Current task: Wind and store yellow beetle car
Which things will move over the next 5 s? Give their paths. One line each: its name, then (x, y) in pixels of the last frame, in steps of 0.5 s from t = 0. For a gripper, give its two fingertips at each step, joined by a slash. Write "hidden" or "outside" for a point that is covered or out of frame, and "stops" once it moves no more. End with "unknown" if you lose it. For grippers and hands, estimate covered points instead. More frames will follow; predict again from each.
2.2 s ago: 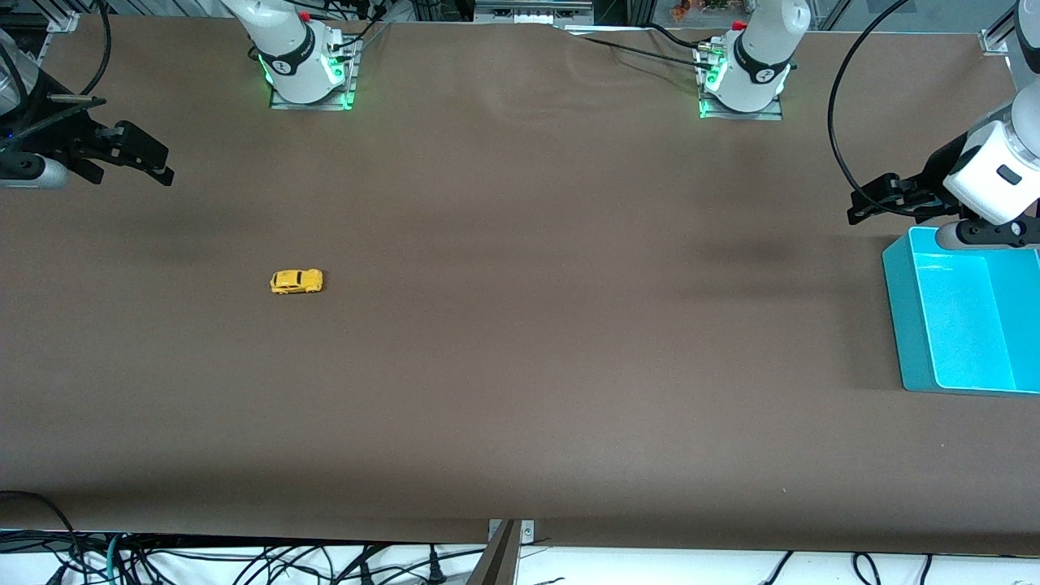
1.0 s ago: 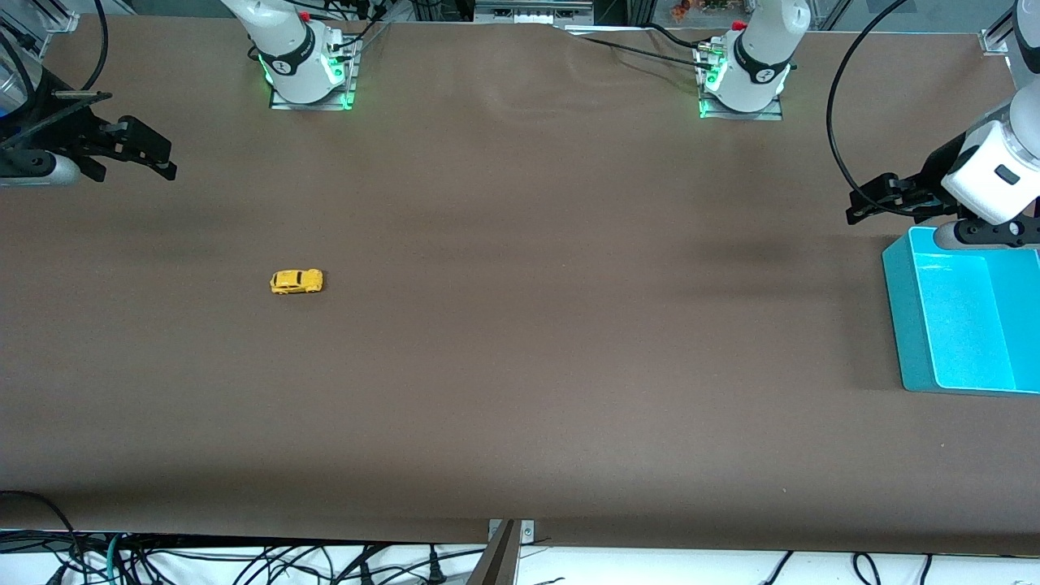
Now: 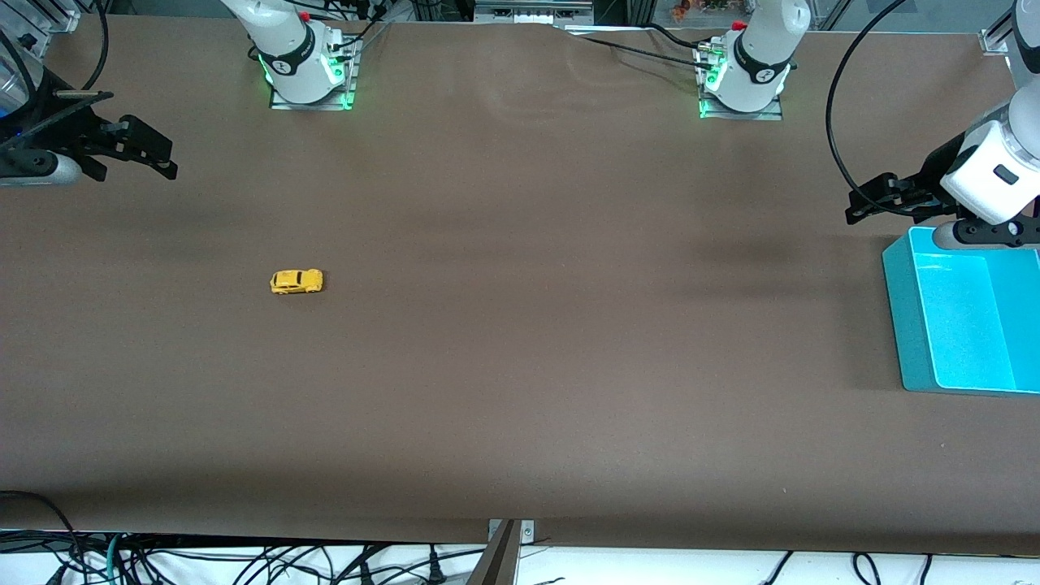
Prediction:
robot's right gripper: (107, 175)/(171, 173) (107, 175)/(171, 173) (107, 174)/(171, 173) (108, 174)/(172, 173) (119, 174)/(183, 171) (125, 176)/(189, 171) (158, 201)/(216, 189) (206, 238)/(255, 214) (237, 262)/(273, 228) (270, 292)/(290, 252) (290, 293)/(299, 253)

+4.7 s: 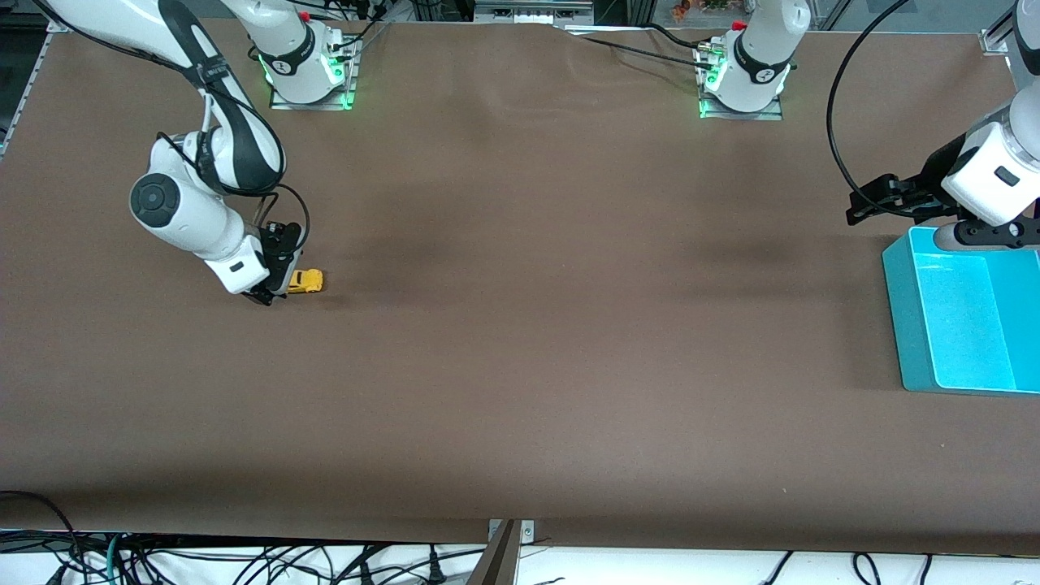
yellow beetle toy car: (297, 281) (297, 281) (297, 281) (294, 281) (276, 282) (256, 283) (232, 285) (221, 286) (316, 286) (411, 286) (563, 284)
robot's right gripper: (281, 295)/(296, 254) (290, 297)/(297, 258) (294, 291)/(297, 271) (294, 290)/(297, 272) (281, 291)/(283, 273) (248, 292)/(250, 275) (221, 294)/(224, 276) (207, 295)/(211, 277) (209, 310)/(215, 275) (189, 323)/(201, 278) (153, 274)/(192, 229)

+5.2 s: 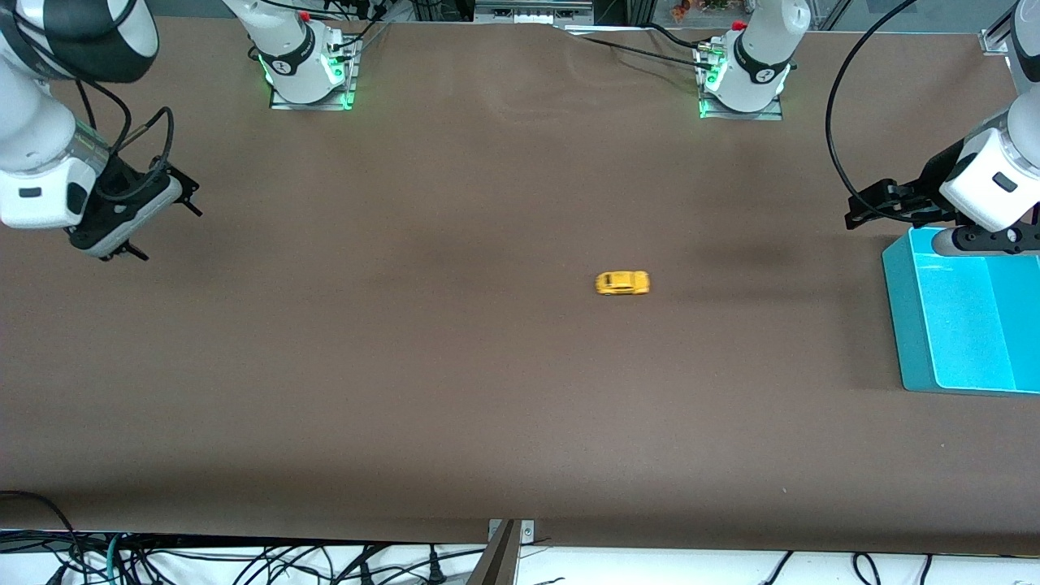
yellow beetle toy car: (622, 283) (713, 280) (731, 280) (735, 280) stops
robot's left gripper: (850, 222)/(911, 221) (849, 231)/(909, 231) (826, 230)/(886, 240) (824, 229)/(873, 264) (796, 239)/(830, 281) (773, 254)/(790, 300) (749, 257)/(759, 298) (735, 256)/(742, 295) (726, 262)/(732, 299) (726, 272)/(730, 293) (729, 272)/(732, 292)
robot's right gripper: (145, 253)/(194, 214) (128, 208)/(193, 192) (108, 206)/(172, 195) (103, 206)/(167, 196) (101, 207)/(164, 197) (103, 208)/(166, 199) stops

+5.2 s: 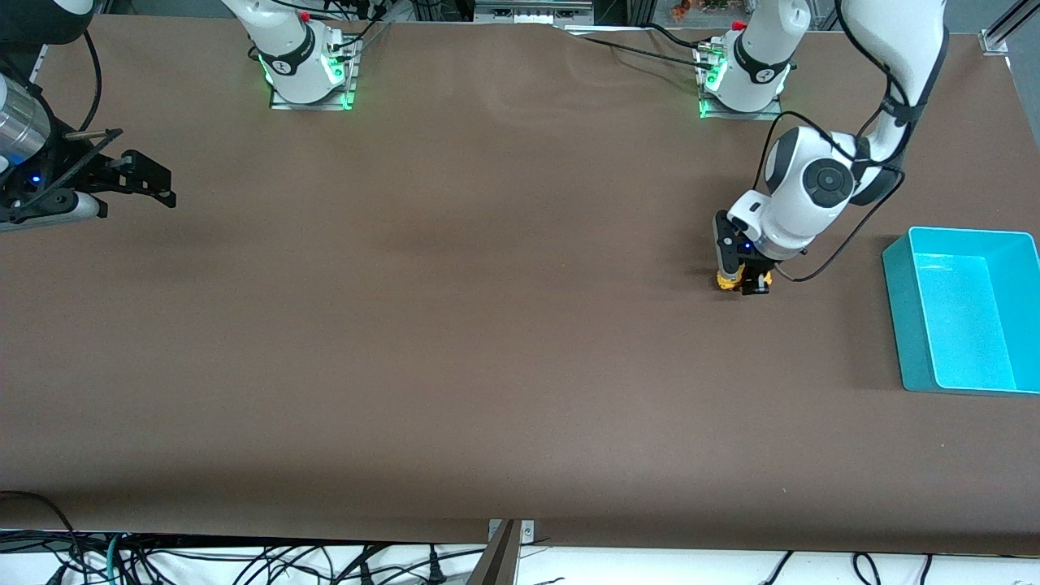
yellow beetle toy car: (744, 280) (810, 277) (917, 265) (976, 252) (958, 285) (946, 301) (944, 304) stops
robot's left gripper: (735, 268)/(738, 288) (791, 268)/(795, 290) (925, 256)/(930, 279) (969, 234)/(976, 257) (955, 278)/(958, 300) (931, 294)/(934, 315) (924, 296)/(927, 316) (940, 296)/(945, 330) (952, 281)/(965, 325) (904, 285)/(930, 330) (839, 283)/(878, 324)

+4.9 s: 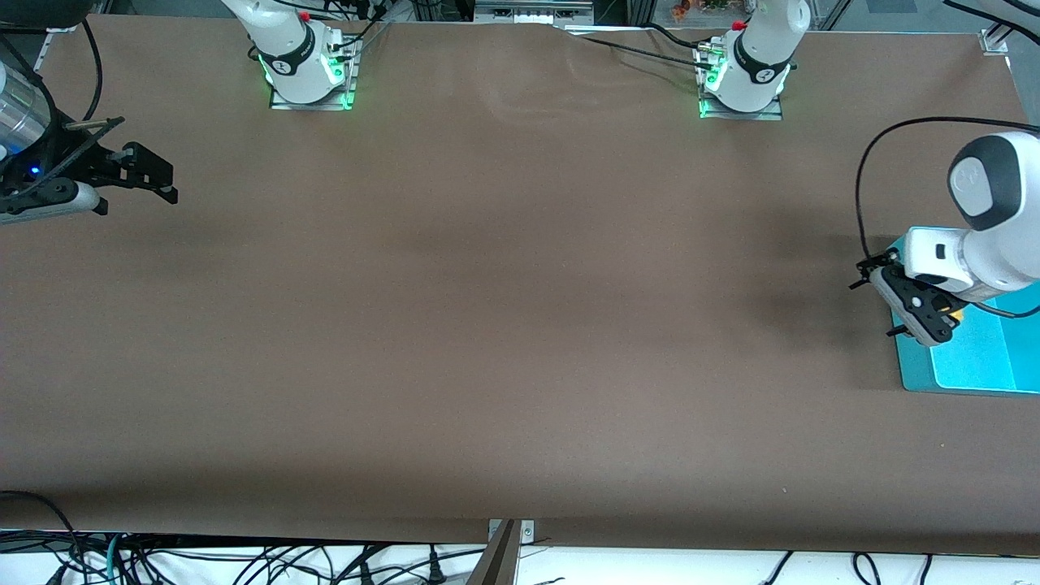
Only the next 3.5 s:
robot's left gripper: (854, 287)/(889, 329) (820, 281)/(871, 313) (832, 258)/(890, 281) (835, 256)/(895, 265) (847, 247)/(904, 244) (854, 240)/(911, 236) stops

